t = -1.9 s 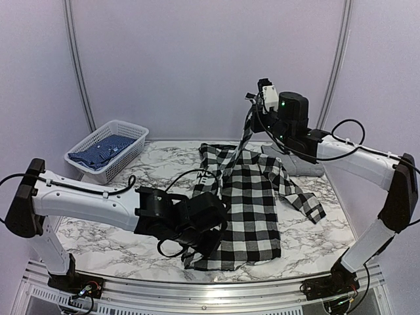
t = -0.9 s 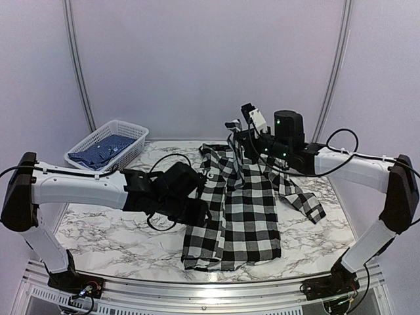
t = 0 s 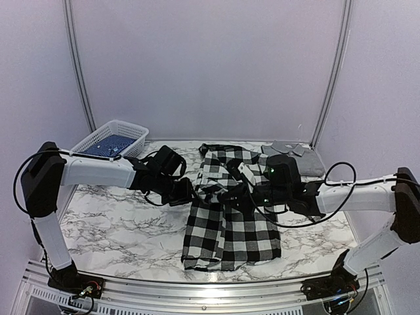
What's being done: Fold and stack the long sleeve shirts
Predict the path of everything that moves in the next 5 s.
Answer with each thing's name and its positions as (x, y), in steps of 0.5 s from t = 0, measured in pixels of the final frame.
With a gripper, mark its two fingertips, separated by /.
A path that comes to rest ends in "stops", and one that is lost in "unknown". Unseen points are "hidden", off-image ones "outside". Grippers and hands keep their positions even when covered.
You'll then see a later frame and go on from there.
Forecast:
robot's left gripper: (189, 201)/(197, 199) (188, 206)/(196, 204) (185, 214)/(195, 212) (197, 224)/(211, 225) (205, 231)/(216, 233) (206, 238)/(207, 238) (198, 246)/(201, 246) (202, 240)/(202, 240) (189, 240)/(198, 234) (184, 186)/(193, 183) (190, 177)/(197, 174)
robot's right gripper: (219, 201)/(220, 199) (215, 215)/(222, 203) (218, 226)/(229, 215) (222, 220)/(235, 210) (222, 213)/(236, 204) (223, 211)/(237, 203) (225, 215)/(239, 208) (224, 208)/(239, 202) (223, 207)/(238, 203) (214, 167)/(225, 165) (206, 143)/(217, 142)

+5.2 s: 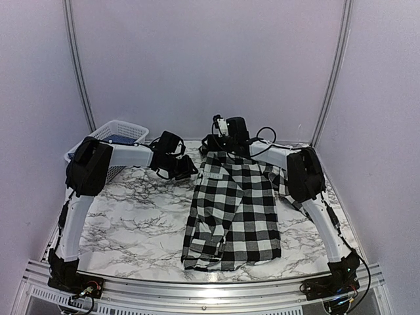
black and white plaid shirt: (240, 207) (240, 207) (240, 207) (240, 207) (239, 208) (238, 208) (228, 205) (214, 201) (210, 199) stops
robot's left gripper: (190, 176)/(197, 172) (197, 171)/(203, 168) (200, 171)/(204, 168) (201, 171)/(202, 170) (199, 172)/(199, 172) (193, 172)/(193, 172) (180, 167)/(180, 167) (166, 163)/(175, 157) (161, 173)/(168, 168) (161, 205)/(169, 202) (157, 226)/(165, 224)
robot's right gripper: (203, 143)/(213, 142) (202, 141)/(209, 141) (205, 144)/(209, 144) (205, 147)/(207, 147) (209, 146)/(209, 146) (211, 142)/(211, 142) (211, 142)/(220, 143) (222, 163)/(233, 163) (204, 190)/(215, 187) (202, 198)/(212, 194) (206, 202)/(215, 198)

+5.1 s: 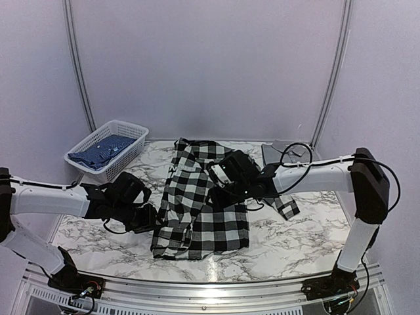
robot's left gripper: (156, 228)/(164, 225) (158, 235)/(165, 233) (164, 235)/(164, 235) (160, 233)/(160, 233) (154, 242)/(155, 242) (157, 208)/(167, 206) (178, 156)/(185, 153) (179, 155)/(184, 152) (179, 151)/(184, 148) (181, 127)/(188, 123) (211, 162)/(219, 160)
robot's right gripper: (207, 202)/(216, 198) (210, 202)/(219, 199) (213, 201)/(222, 198) (213, 199)/(223, 196) (217, 197)/(226, 194) (230, 213)/(238, 210) (237, 237)/(242, 235) (235, 243)/(239, 241) (242, 220)/(251, 219) (286, 190)/(296, 193) (301, 207)/(308, 210)

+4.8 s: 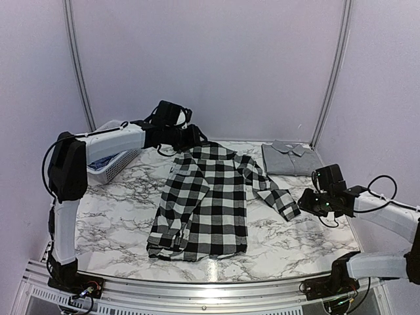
robot's left gripper: (198, 143)/(206, 140) (218, 173)/(227, 172) (232, 193)/(241, 194) (231, 195)/(239, 196) (230, 194)/(239, 195) (215, 203)/(223, 203) (213, 206)/(221, 205) (217, 204)/(225, 205) (222, 188)/(234, 192) (224, 184)/(237, 194) (224, 186)/(234, 197)
robot's right gripper: (299, 201)/(307, 205) (296, 206)/(304, 210) (294, 208)/(301, 211) (294, 207)/(294, 207) (284, 193)/(284, 193) (244, 204)/(247, 204) (246, 200)/(255, 200) (256, 213)/(257, 213) (237, 185)/(237, 185) stops

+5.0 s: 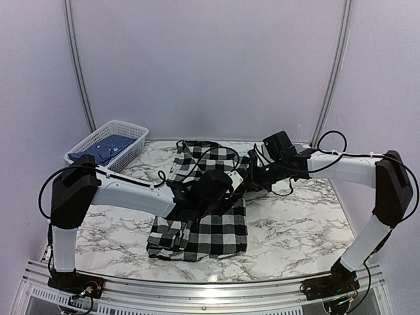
black and white plaid shirt: (203, 201) (203, 201) (203, 201) (204, 200) (204, 199) (203, 198) (202, 198) (202, 198) (202, 198) (196, 195) (191, 195)
robot's left gripper: (223, 185)/(234, 197) (228, 182)/(237, 191) (234, 187)/(234, 187) (221, 164)/(221, 164) (230, 131)/(230, 131) (219, 117)/(219, 117) (194, 112)/(194, 112) (192, 114)/(192, 114) (187, 112)/(187, 112) (177, 103)/(177, 103) (155, 109)/(155, 109)
robot's right gripper: (236, 186)/(237, 186) (236, 185)/(236, 185) (235, 183)/(237, 184) (245, 166)/(258, 173) (263, 171)/(279, 176) (261, 175)/(277, 180) (240, 219)/(252, 219) (241, 246)/(250, 246) (242, 245)/(243, 245) (223, 230)/(223, 230) (194, 236)/(194, 236)

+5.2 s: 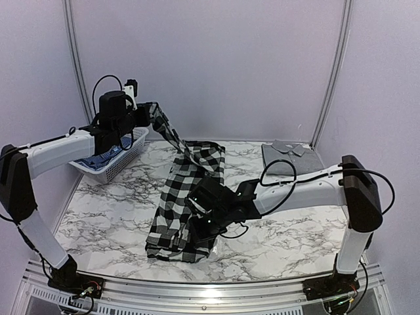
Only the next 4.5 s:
robot's right gripper: (191, 238)/(191, 238) (183, 231)/(183, 231) (188, 226)/(203, 220) (220, 244)/(227, 240) (214, 236)/(219, 232) (211, 237)/(214, 234) (209, 239)/(209, 239) (204, 245)/(204, 245) (197, 227)/(197, 227) (197, 227)/(197, 227)

